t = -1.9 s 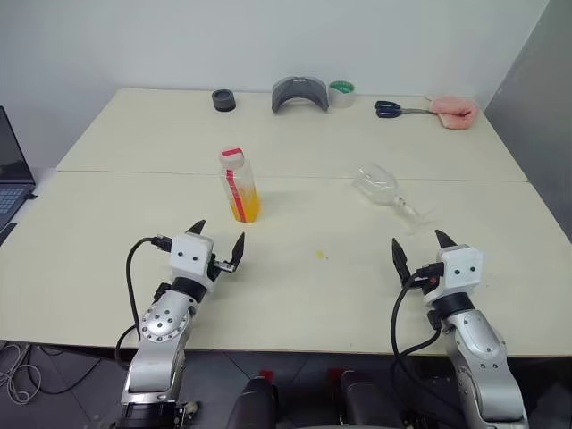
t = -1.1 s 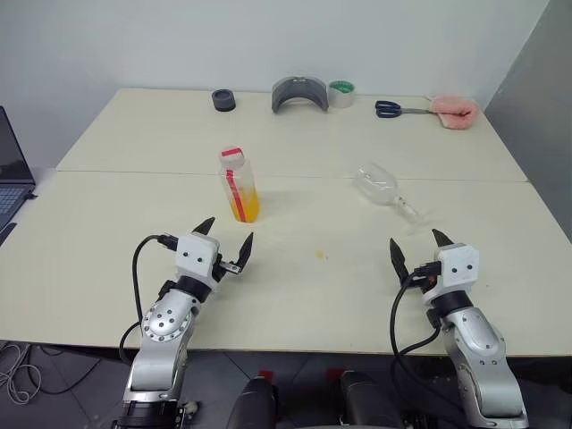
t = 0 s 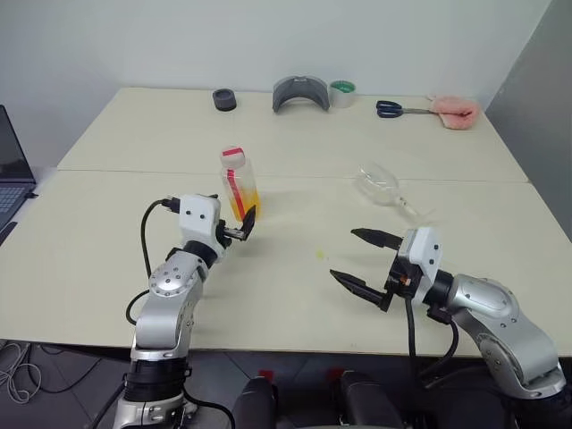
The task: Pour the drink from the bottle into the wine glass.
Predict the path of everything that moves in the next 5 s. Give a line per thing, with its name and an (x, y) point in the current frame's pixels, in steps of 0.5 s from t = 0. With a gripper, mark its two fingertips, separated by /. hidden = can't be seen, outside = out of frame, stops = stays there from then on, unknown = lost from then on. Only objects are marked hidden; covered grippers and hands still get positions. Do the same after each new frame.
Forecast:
clear bottle of orange drink: (240, 189) (240, 189) (240, 189) (240, 189) (240, 189) (242, 189) (267, 200) (325, 226) (338, 230) (335, 230) (334, 236)
white bottle cap with red stripe: (231, 156) (231, 156) (231, 156) (231, 156) (231, 156) (236, 158) (263, 169) (327, 195) (341, 200) (340, 200) (339, 207)
left gripper: (217, 194)/(256, 205) (219, 183)/(256, 193) (225, 174)/(263, 183) (228, 165)/(266, 173) (230, 164)/(263, 169) (233, 166)/(258, 168) (262, 175)/(283, 183) (335, 202)/(345, 222) (352, 208)/(357, 231) (350, 208)/(355, 231) (351, 214)/(357, 239)
right gripper: (330, 270)/(350, 231) (329, 264)/(349, 224) (324, 254)/(344, 215) (324, 249)/(344, 210) (326, 249)/(346, 210) (326, 249)/(346, 210) (327, 237)/(349, 199) (331, 211)/(360, 178) (319, 203)/(352, 173) (318, 200)/(336, 183) (324, 218)/(326, 193)

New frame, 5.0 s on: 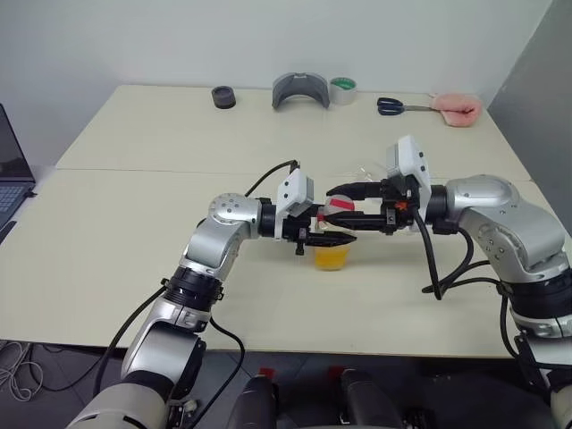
clear bottle of orange drink: (334, 236) (328, 229) (333, 224) (333, 222) (335, 225) (327, 221) stops
white bottle cap with red stripe: (339, 207) (333, 199) (336, 193) (337, 191) (340, 195) (331, 189) (331, 186) (331, 186) (331, 185) (333, 193) (329, 189)
left gripper: (351, 214)/(357, 239) (346, 206)/(352, 229) (349, 201)/(354, 223) (349, 200)/(354, 222) (351, 203)/(358, 225) (342, 198)/(348, 220) (341, 196)/(347, 217) (341, 196)/(348, 217) (342, 194)/(348, 216) (346, 202)/(350, 224) (341, 199)/(346, 221)
right gripper: (324, 218)/(326, 193) (336, 209)/(359, 171) (320, 196)/(357, 168) (317, 191)/(343, 174) (321, 203)/(335, 181) (333, 210)/(345, 177) (322, 206)/(353, 177) (311, 181)/(347, 160) (310, 182)/(336, 167) (316, 199)/(326, 178) (320, 211)/(339, 175)

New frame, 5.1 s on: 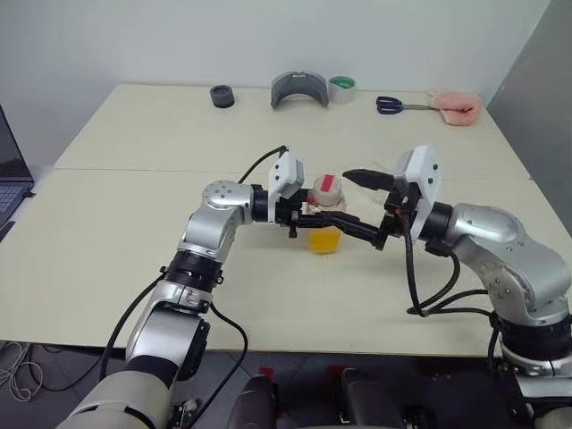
right gripper: (321, 213)/(342, 173) (310, 190)/(341, 158) (314, 193)/(344, 160) (316, 194)/(348, 160) (307, 191)/(339, 157) (301, 188)/(334, 153) (305, 189)/(337, 156) (309, 191)/(340, 158) (311, 193)/(342, 160) (310, 195)/(341, 163) (302, 197)/(329, 165)

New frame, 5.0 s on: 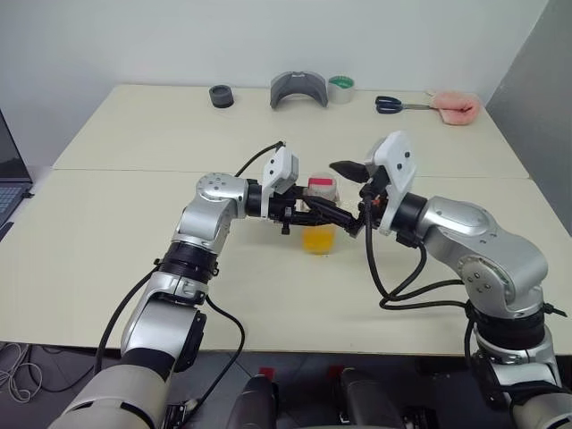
clear bottle of orange drink: (319, 218) (319, 218) (318, 218) (304, 209) (272, 191) (222, 175) (198, 174) stops
white bottle cap with red stripe: (322, 185) (321, 185) (362, 175) (442, 244) hidden hidden hidden hidden hidden hidden hidden
left gripper: (333, 197)/(339, 219) (333, 198)/(340, 220) (333, 198)/(339, 221) (316, 187)/(325, 207) (277, 169)/(292, 185) (217, 154)/(239, 162) (187, 154)/(217, 160) (179, 165)/(217, 171) (180, 189)/(216, 196) (187, 211)/(222, 223) (256, 208)/(283, 234)
right gripper: (302, 197)/(329, 165) (305, 189)/(320, 169) (346, 179)/(364, 160) (426, 241)/(450, 236) (397, 246)/(432, 231) (313, 231)/(339, 199) (264, 225)/(289, 192) (260, 228)/(284, 194) (275, 234)/(300, 202) (308, 232)/(335, 202) (350, 215)/(383, 184)

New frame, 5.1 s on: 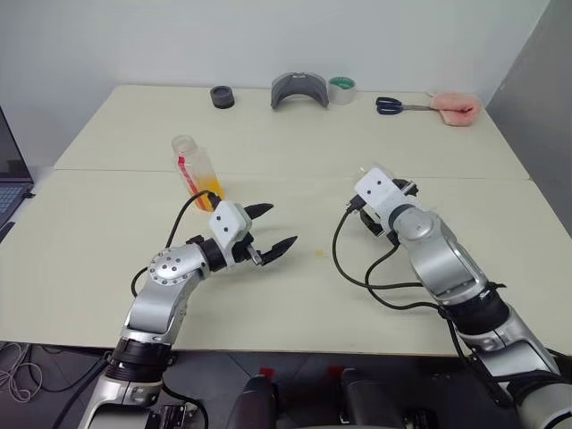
clear bottle of orange drink: (198, 173) (198, 173) (196, 173) (194, 173) (193, 174) (191, 175) (189, 176) (189, 178) (184, 177) stops
white bottle cap with red stripe: hidden (428, 263) (427, 263) (426, 263) (426, 262) (425, 260) hidden hidden (418, 259) stops
clear wine glass: (385, 191) (385, 191) (385, 191) (384, 191) (378, 172) (371, 148) (379, 152) (391, 173) (313, 179) (302, 181) (301, 181)
left gripper: (273, 206)/(298, 236) (300, 211)/(323, 242) (310, 207)/(332, 241) (307, 198)/(326, 236) (300, 200)/(320, 236) (291, 202)/(311, 235) (288, 204)/(306, 237) (284, 201)/(303, 233) (249, 194)/(274, 224) (222, 198)/(249, 226) (221, 188)/(250, 216)
right gripper: (359, 211)/(393, 180) (375, 209)/(409, 177) (381, 209)/(408, 180) (382, 204)/(397, 189) (377, 187)/(386, 178) (368, 167)/(376, 162) (368, 173)/(377, 167) (374, 188)/(386, 186) (299, 192)/(310, 189) (292, 193)/(303, 190) (286, 200)/(308, 187)

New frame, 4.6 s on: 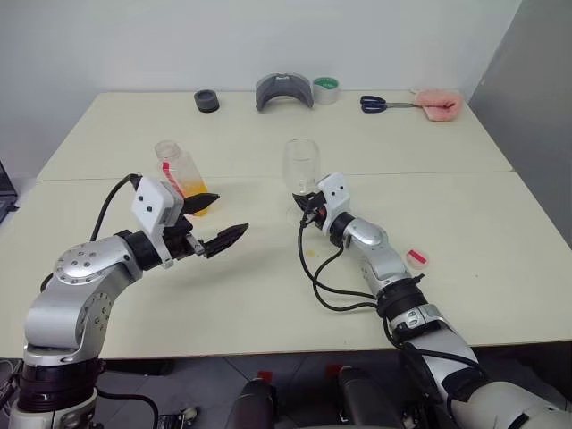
clear bottle of orange drink: (182, 178) (182, 178) (182, 178) (187, 177) (193, 176) (195, 175) (196, 174) (197, 174) (197, 174) (212, 164) (239, 145)
clear wine glass: (302, 181) (301, 181) (300, 181) (304, 181) (309, 181) (312, 180) stops
left gripper: (220, 196)/(248, 223) (221, 186)/(250, 215) (221, 181)/(252, 209) (208, 199)/(243, 221) (186, 211)/(225, 223) (173, 200)/(214, 209) (169, 183)/(209, 192) (171, 170)/(210, 179) (180, 160)/(218, 169) (201, 150)/(230, 158) (232, 134)/(255, 142)
right gripper: (292, 193)/(304, 189) (285, 201)/(309, 187) (293, 212)/(321, 193) (310, 243)/(335, 218) (311, 268)/(331, 231) (303, 267)/(321, 225) (297, 258)/(315, 213) (295, 254)/(313, 210) (294, 258)/(313, 212) (304, 250)/(324, 207) (318, 232)/(342, 193)

